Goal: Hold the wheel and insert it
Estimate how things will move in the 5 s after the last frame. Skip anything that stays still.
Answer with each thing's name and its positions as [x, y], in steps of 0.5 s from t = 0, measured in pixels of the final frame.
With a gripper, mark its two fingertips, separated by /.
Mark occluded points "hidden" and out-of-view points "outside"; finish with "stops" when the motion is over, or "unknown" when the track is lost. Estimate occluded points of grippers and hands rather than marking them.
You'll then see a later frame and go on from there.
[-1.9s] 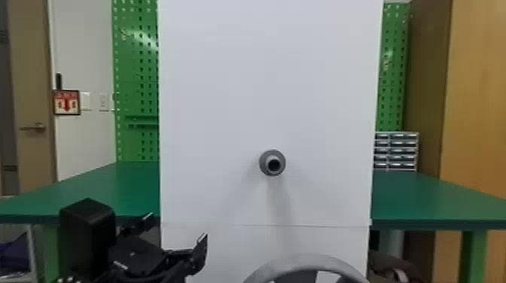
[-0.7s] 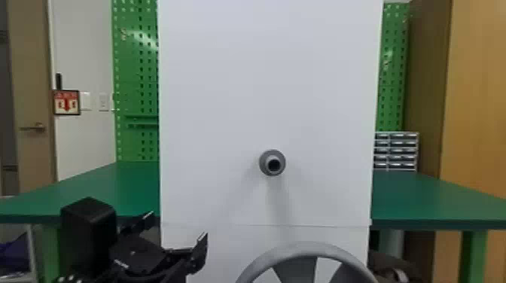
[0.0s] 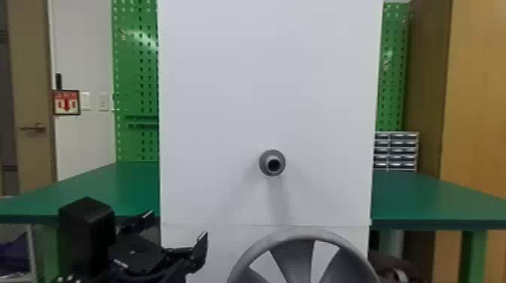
gray five-spoke wheel: [302, 281] [297, 281] [296, 277] [293, 268] [291, 253] [290, 238] [289, 223] [287, 211] [285, 198] [281, 181] [274, 174]
robot's right gripper: outside [363, 281]/[368, 281] [363, 269]/[368, 269] [361, 260]/[367, 260] [354, 244]/[359, 244] [354, 227]/[359, 227] [354, 215]/[360, 215] [352, 200]/[358, 200] [352, 192]/[358, 192] [348, 173]/[354, 173] [339, 162]/[344, 162]

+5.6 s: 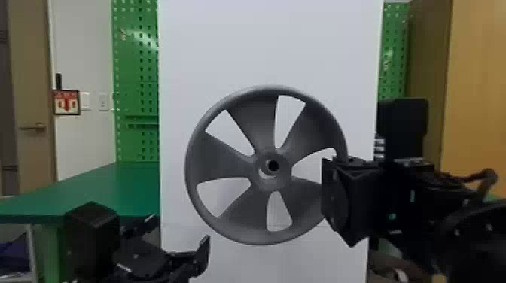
gray five-spoke wheel: [266, 164] [270, 163] [271, 164] [270, 164] [272, 163] [276, 161] [281, 160] [282, 161] [282, 164] [280, 166] [277, 167]

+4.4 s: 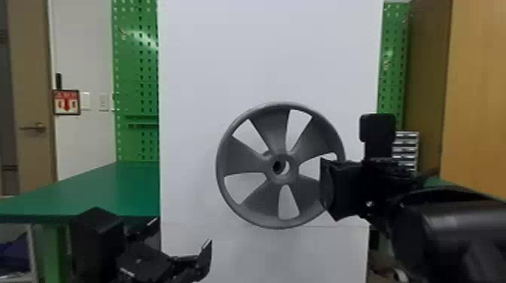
robot's right gripper: [337, 160]/[342, 160] [333, 161]/[338, 161] [330, 158]/[334, 158] [329, 155]/[333, 155] [331, 157]/[336, 156] [329, 154]/[333, 154] [336, 155]/[340, 155] [340, 154]/[344, 153] [330, 158]/[354, 155] [317, 152]/[358, 149] [313, 142]/[357, 140]

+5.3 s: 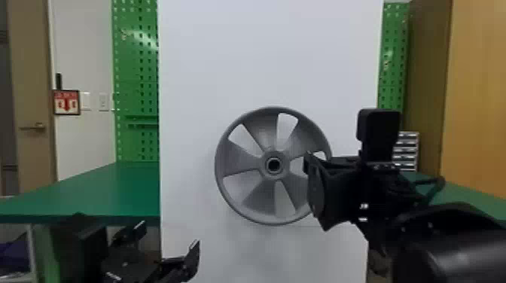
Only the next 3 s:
robot's left gripper: [145, 221]/[195, 240] [131, 214]/[183, 232] [132, 211]/[184, 229] [128, 214]/[180, 232] [132, 213]/[183, 231] [134, 214]/[185, 231] [136, 214]/[187, 232]
robot's right gripper: [310, 150]/[356, 148] [322, 194]/[370, 195] [342, 245]/[394, 247] outside outside outside outside

